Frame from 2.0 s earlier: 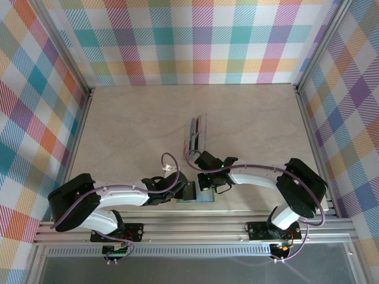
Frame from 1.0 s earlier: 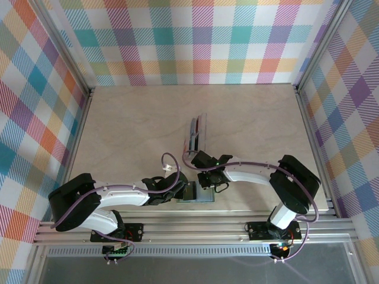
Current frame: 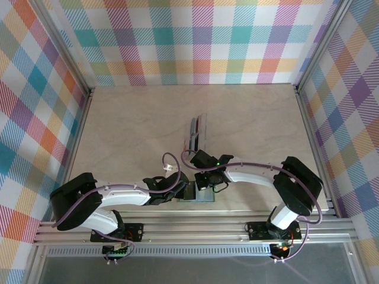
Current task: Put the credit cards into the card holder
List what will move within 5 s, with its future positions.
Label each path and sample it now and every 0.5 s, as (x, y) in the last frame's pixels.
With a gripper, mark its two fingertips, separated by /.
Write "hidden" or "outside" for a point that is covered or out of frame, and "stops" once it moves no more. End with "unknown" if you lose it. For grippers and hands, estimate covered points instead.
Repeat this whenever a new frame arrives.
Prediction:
robot's left gripper: (177, 186)/(182, 187) (177, 186)/(182, 187) (173, 188)/(179, 188) (169, 189)/(177, 190) (166, 190)/(176, 190) (162, 189)/(175, 189) (164, 192)/(175, 193) (168, 192)/(180, 194) (172, 194)/(184, 197) stops
robot's right gripper: (202, 183)/(202, 183) (192, 181)/(192, 181) (184, 184)/(189, 183) (182, 185)/(192, 182) (183, 188)/(196, 185) stops

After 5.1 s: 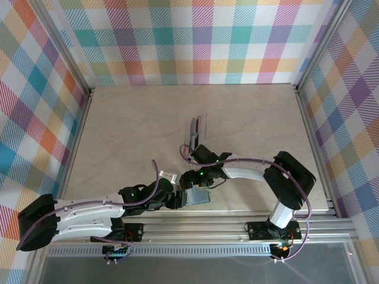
robot's left gripper: (173, 194)/(185, 197) (173, 195)/(186, 198) (172, 194)/(184, 197) (166, 192)/(179, 195) (163, 185)/(177, 187) (167, 164)/(180, 162) (171, 156)/(183, 152) (175, 157)/(186, 153) stops
robot's right gripper: (183, 186)/(196, 184) (183, 186)/(196, 184) (183, 186)/(196, 184) (189, 176)/(203, 174) (198, 158)/(210, 157) (194, 135)/(201, 136) (193, 142)/(201, 142) (190, 143)/(197, 143) (190, 143)/(198, 143) (191, 142)/(197, 142) (194, 141)/(196, 141)

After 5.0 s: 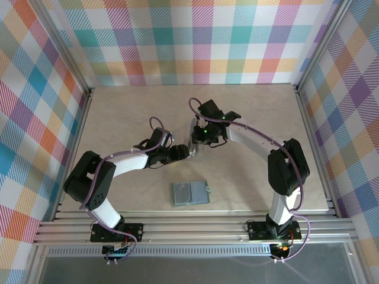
black credit card with gold lettering: (196, 143) (198, 141) (201, 140) (203, 153) (200, 183) (198, 188) (197, 190) (195, 192) (191, 192) (188, 191) (184, 193)
robot's left gripper: (176, 157)/(187, 153) (175, 155)/(187, 151) (169, 154)/(181, 151) (165, 171)/(177, 169) (169, 181)/(176, 181) (168, 186)/(173, 186) stops
robot's right gripper: (194, 141)/(196, 141) (199, 141)/(199, 141) (204, 140)/(204, 140) (209, 156)/(209, 156) (205, 183)/(205, 183) (203, 188)/(203, 188) (201, 191)/(201, 191) (200, 191)/(200, 191) (197, 191)/(197, 191) (193, 190)/(193, 190) (188, 193)/(188, 193)

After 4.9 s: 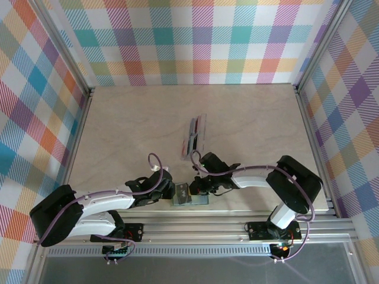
robot's right gripper: (189, 193)/(189, 193) (188, 192)/(195, 191) (194, 185)/(201, 184) (198, 185)/(206, 184) (203, 184)/(204, 184) (205, 184)/(205, 184) (202, 184)/(202, 184) (199, 184)/(204, 183) (199, 186)/(199, 186) (197, 185)/(203, 183) (198, 185)/(203, 184)

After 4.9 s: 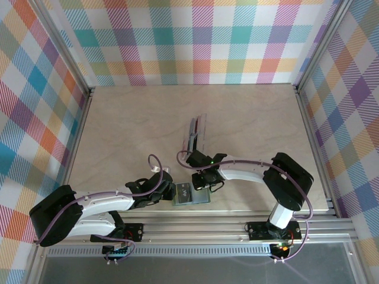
robot's left gripper: (169, 189)/(174, 189) (169, 189)/(174, 189) (170, 189)/(174, 189) (169, 188)/(175, 188) (160, 191)/(167, 190) (160, 181)/(168, 179) (170, 159)/(178, 156) (174, 159)/(180, 156) stops
robot's right gripper: (197, 186)/(204, 184) (199, 185)/(199, 185) (191, 182)/(191, 182) (178, 186)/(181, 185) (174, 185)/(181, 184) (186, 153)/(194, 152) (189, 142)/(197, 141) (191, 143)/(200, 142) (188, 143)/(196, 143) stops

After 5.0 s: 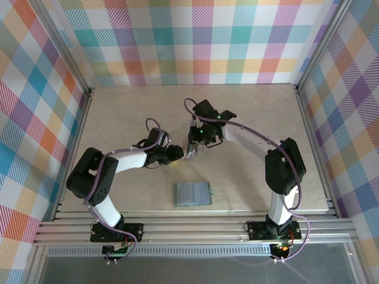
black credit card with chip: (195, 144) (196, 143) (197, 138) (200, 141) (202, 158) (201, 183) (200, 190) (199, 192) (197, 192) stops
robot's left gripper: (176, 157)/(182, 154) (176, 157)/(182, 154) (176, 156)/(182, 153) (172, 152)/(179, 149) (169, 172)/(179, 172) (172, 182)/(177, 183) (170, 186)/(175, 187) stops
robot's right gripper: (191, 141)/(195, 141) (195, 141)/(196, 141) (199, 138)/(199, 138) (203, 140)/(203, 140) (205, 161)/(205, 161) (206, 187)/(206, 187) (204, 190)/(204, 190) (202, 191)/(202, 191) (201, 192)/(201, 192) stops

